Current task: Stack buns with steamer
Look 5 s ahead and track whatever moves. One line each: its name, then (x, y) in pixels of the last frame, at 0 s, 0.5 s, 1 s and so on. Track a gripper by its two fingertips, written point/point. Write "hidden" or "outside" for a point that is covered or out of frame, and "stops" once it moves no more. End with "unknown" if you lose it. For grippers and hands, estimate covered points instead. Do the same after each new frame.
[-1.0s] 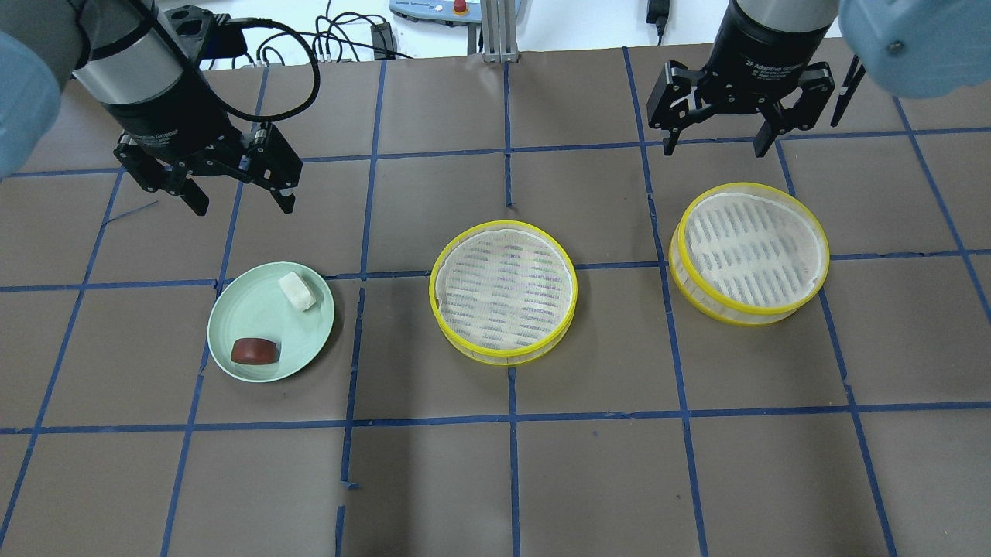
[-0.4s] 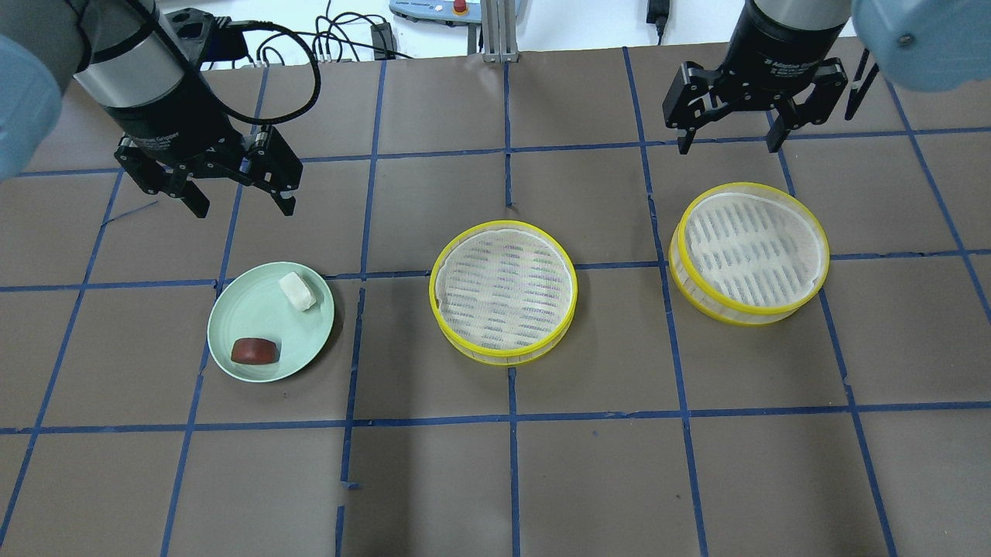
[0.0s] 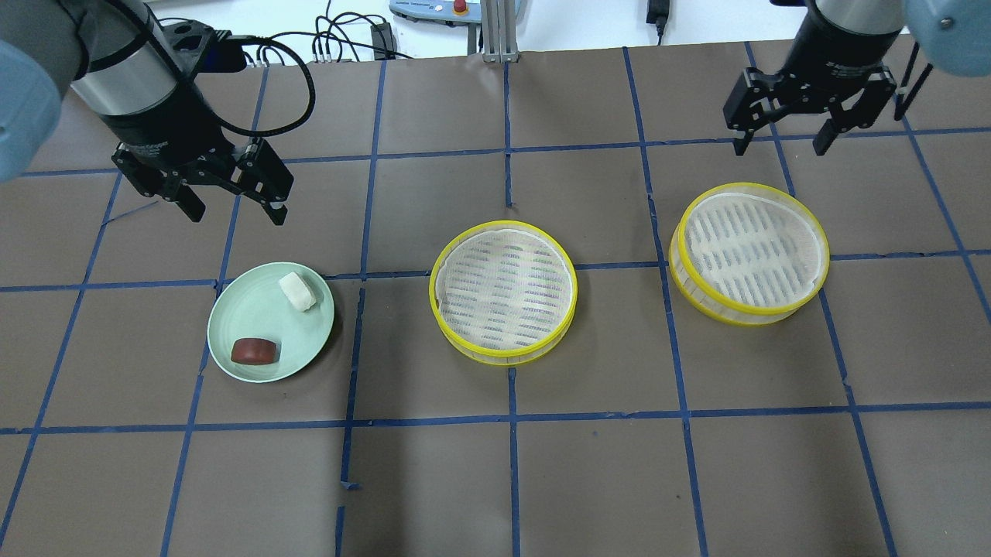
white bun: (297, 291) (297, 291) (297, 291) (298, 292) (299, 295) (309, 290) (325, 275) (419, 255) (489, 245) hidden hidden
yellow-rimmed steamer basket: (749, 254) (749, 254) (749, 253) (750, 246) (767, 220) (775, 208) (775, 211) (739, 213) (670, 213) (600, 224) (533, 245)
robot's left gripper: (208, 221)/(278, 224) (233, 253)/(291, 255) (268, 276)/(320, 273) (280, 282)/(329, 278) (287, 277)/(312, 274) (298, 275)/(302, 274) (339, 247)/(341, 247) (447, 233)/(449, 232) (467, 245)/(495, 227) (357, 229)/(413, 218) (257, 292)/(311, 288)
robot's right gripper: (756, 154)/(826, 154) (784, 206)/(837, 203) (793, 236)/(825, 234) (808, 235)/(814, 234) (827, 211)/(832, 211) (854, 193)/(860, 192) (846, 199)/(852, 198) (804, 198)/(810, 197) (726, 198)/(732, 198) (663, 208)/(668, 207) (586, 241)/(592, 240)

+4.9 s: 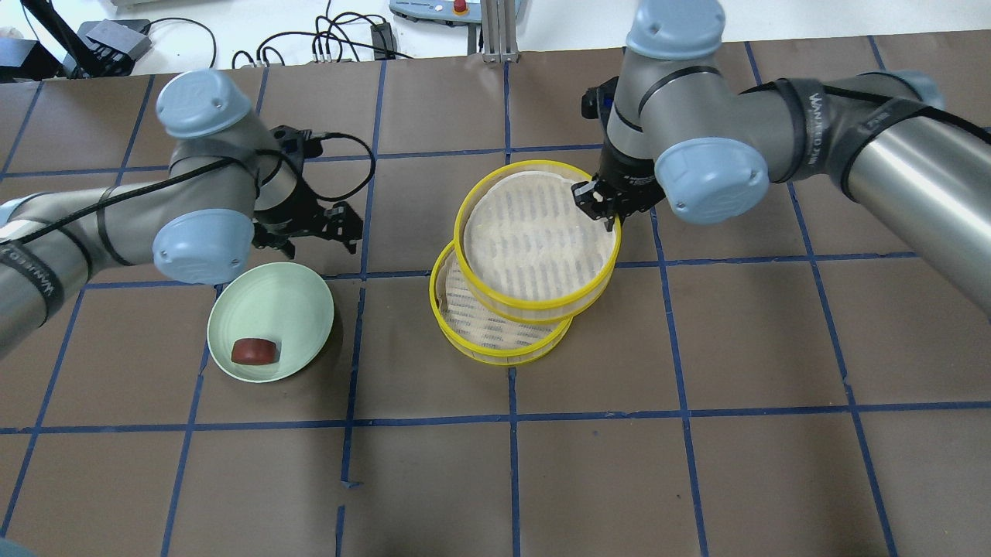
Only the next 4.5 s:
brown bun: (254, 351) (254, 351) (258, 356) (254, 330) (302, 293) (382, 257) (456, 226) (464, 239) (489, 224) (494, 221)
yellow-rimmed steamer basket: (537, 241) (507, 266) stops
robot's left gripper: (267, 281)/(321, 278) (231, 327)/(285, 323) (244, 339)/(278, 336) (253, 315)/(253, 315) (260, 265)/(260, 265) (364, 215)/(364, 215) (460, 206)/(460, 206) (461, 215)/(491, 204) (370, 186)/(433, 182) (217, 172)/(290, 168)
robot's right gripper: (591, 237)/(597, 236) (574, 252)/(580, 251) (573, 256)/(578, 255) (574, 259)/(581, 258) (556, 251)/(604, 243) (614, 190)/(684, 184) (666, 181)/(748, 177) (674, 188)/(757, 184) stops

